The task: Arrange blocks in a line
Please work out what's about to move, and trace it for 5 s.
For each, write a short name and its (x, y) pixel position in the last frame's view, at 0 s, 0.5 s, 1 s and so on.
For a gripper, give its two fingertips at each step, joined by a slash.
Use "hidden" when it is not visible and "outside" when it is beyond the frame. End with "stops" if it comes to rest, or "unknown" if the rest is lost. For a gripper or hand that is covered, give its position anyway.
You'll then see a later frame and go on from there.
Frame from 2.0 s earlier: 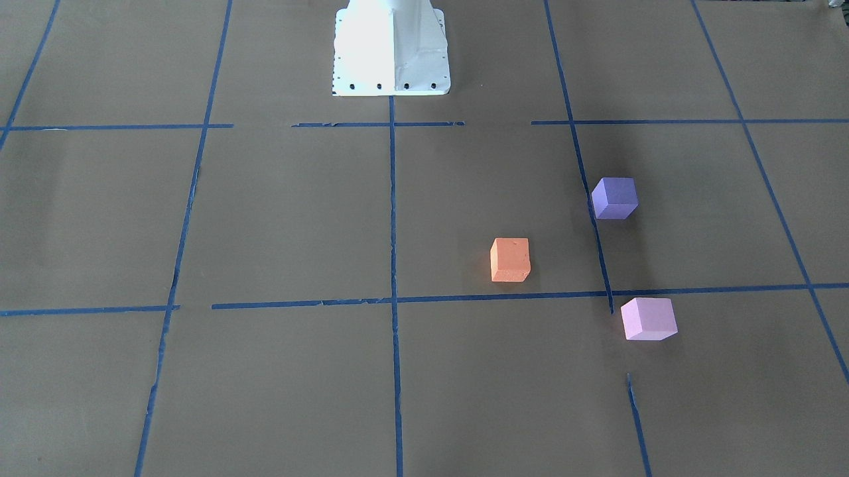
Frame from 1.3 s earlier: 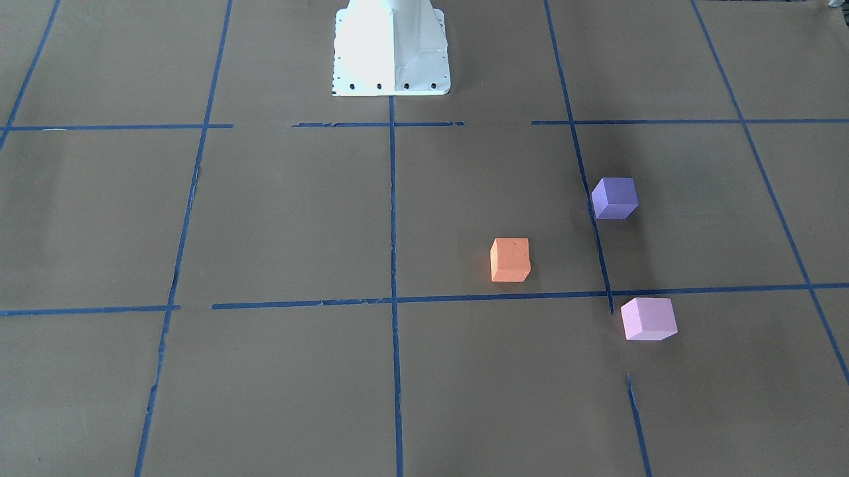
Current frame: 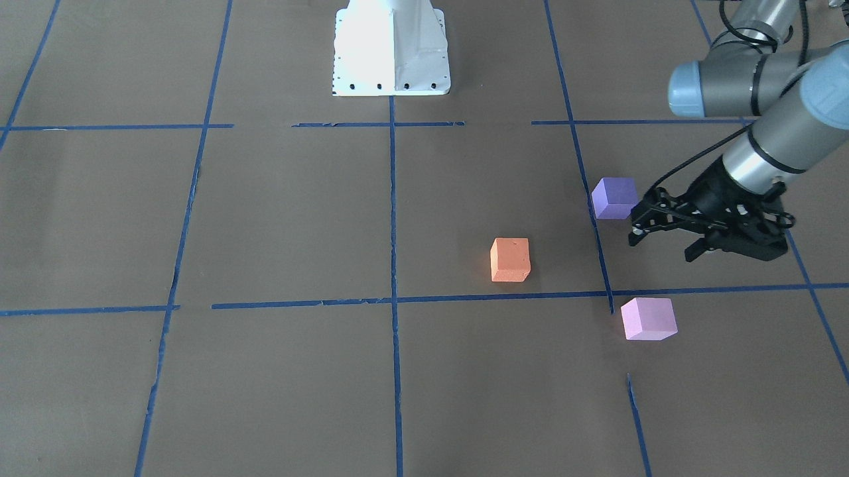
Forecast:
orange block: (511, 260) (511, 260) (511, 260) (511, 260) (511, 260) (511, 260) (511, 260) (533, 260) (572, 262) (626, 263) (687, 264)
robot's left gripper: (684, 258)/(632, 242) (558, 238)/(506, 228) (546, 244)/(496, 238) (545, 255)/(496, 251) (540, 258)/(492, 254) (534, 259)/(487, 254) (529, 263)/(485, 258) (519, 262)/(489, 258) (563, 256)/(533, 253) (674, 263)/(644, 264) (753, 262)/(724, 262)

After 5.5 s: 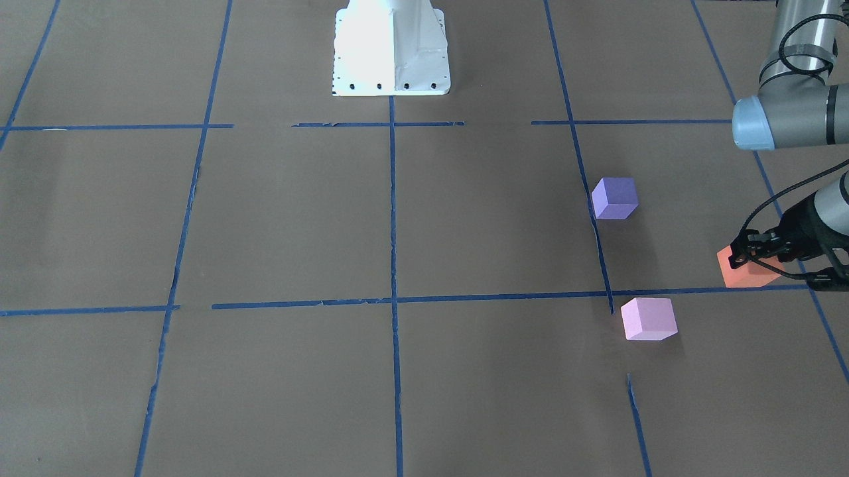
orange block: (747, 265) (686, 257) (645, 252) (635, 254) stops
robot's left gripper: (758, 265)/(730, 264) (689, 255)/(662, 254) (648, 252)/(623, 252) (635, 253)/(611, 253) (640, 255)/(616, 256) (642, 256)/(617, 257) (643, 257)/(617, 258) (657, 256)/(613, 257) (693, 257)/(645, 257) (745, 263)/(693, 261) outside/(810, 266)

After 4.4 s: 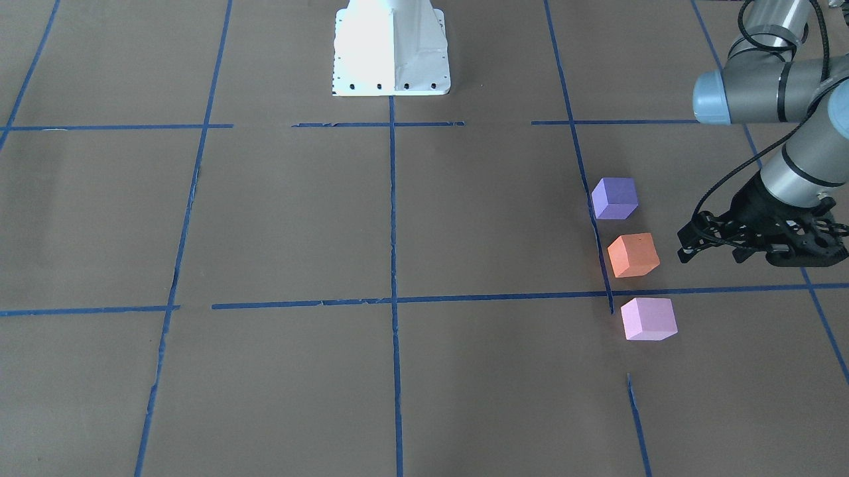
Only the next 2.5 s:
robot's left gripper: (731, 259)/(681, 259) outside/(791, 266) outside outside outside outside

